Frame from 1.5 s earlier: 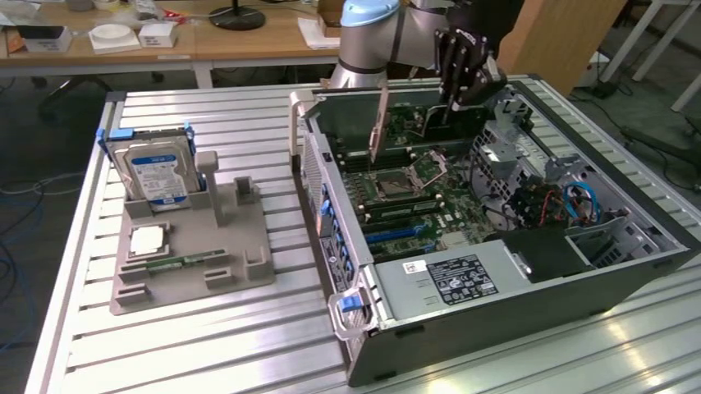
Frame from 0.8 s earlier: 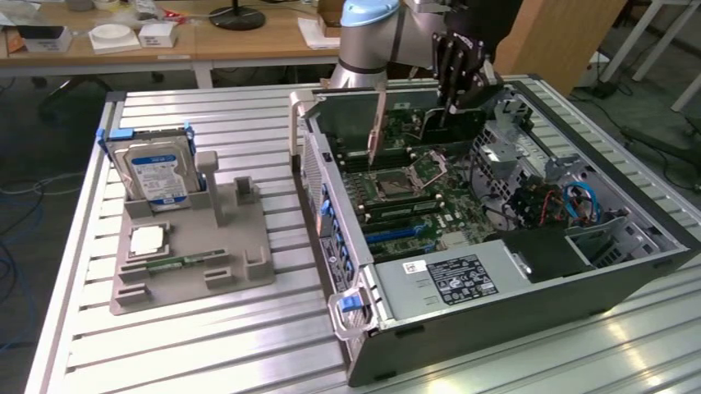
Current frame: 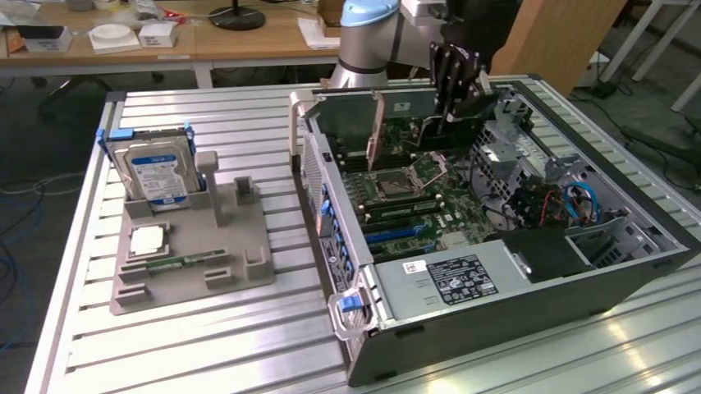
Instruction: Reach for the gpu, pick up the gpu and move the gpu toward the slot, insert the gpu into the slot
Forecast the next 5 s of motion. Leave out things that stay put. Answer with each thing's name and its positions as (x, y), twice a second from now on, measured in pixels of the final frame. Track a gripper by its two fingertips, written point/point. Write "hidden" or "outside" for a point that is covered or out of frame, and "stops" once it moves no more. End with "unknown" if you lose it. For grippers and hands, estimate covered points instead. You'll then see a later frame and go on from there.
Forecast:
graphics card: (423, 134) (422, 136) (421, 138) (420, 141) (419, 143) (418, 146) (417, 150) (415, 154) (413, 158) (410, 162) (408, 166)
gripper: (439, 125)/(443, 132) (437, 129)/(442, 136) (436, 130)/(441, 137) (435, 131)/(439, 139) (435, 134)/(439, 141) (435, 138)/(440, 145) (433, 142)/(438, 150) (432, 147)/(436, 154) (430, 150)/(434, 158) (429, 153)/(434, 161) (427, 158)/(431, 165)

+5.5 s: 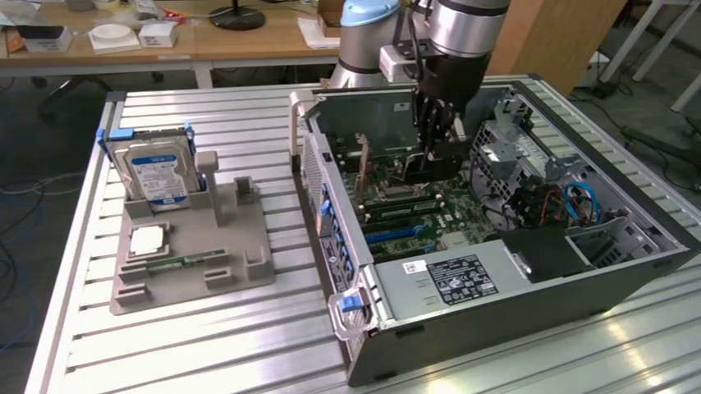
graphics card: (406, 170) (402, 173) (400, 177) (401, 180) (403, 184) (405, 189) (404, 193) (402, 195) (400, 198) (399, 201) (398, 204)
gripper: (422, 161)/(426, 169) (414, 164)/(418, 172) (413, 166)/(417, 173) (414, 169)/(419, 176) (417, 175)/(421, 182) (420, 180)/(424, 188) (421, 184)/(425, 192) (417, 187)/(421, 195) (416, 190)/(420, 198) (415, 193)/(419, 201) (412, 195)/(416, 203)

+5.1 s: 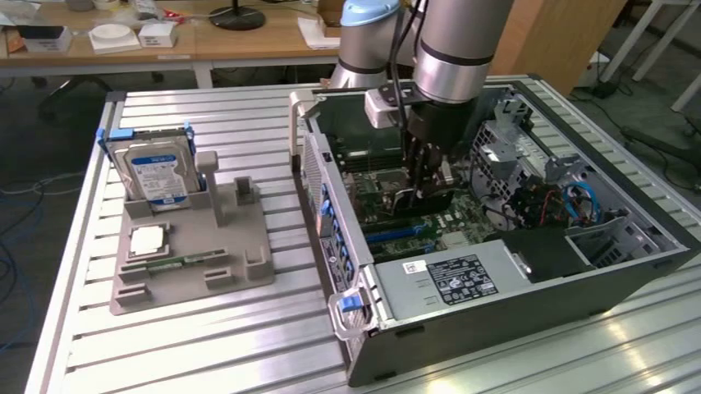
gripper: (412, 196)/(416, 204) (410, 198)/(414, 206) (409, 200)/(413, 208) (408, 202)/(412, 210) (406, 205)/(410, 213) stops

